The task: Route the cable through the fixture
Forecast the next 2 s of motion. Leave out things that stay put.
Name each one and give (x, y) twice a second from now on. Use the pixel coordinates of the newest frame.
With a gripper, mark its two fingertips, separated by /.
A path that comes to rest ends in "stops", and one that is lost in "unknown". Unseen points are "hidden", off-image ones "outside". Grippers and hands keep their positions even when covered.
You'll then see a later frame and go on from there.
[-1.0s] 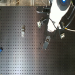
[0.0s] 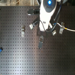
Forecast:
white cable with colored bands: (60, 25) (57, 24) (55, 24) (55, 25) (55, 25)
robot's right gripper: (43, 19)/(44, 18) (38, 18)/(38, 17) (37, 19)/(37, 18) (37, 20)/(37, 19) (37, 19)/(37, 19)

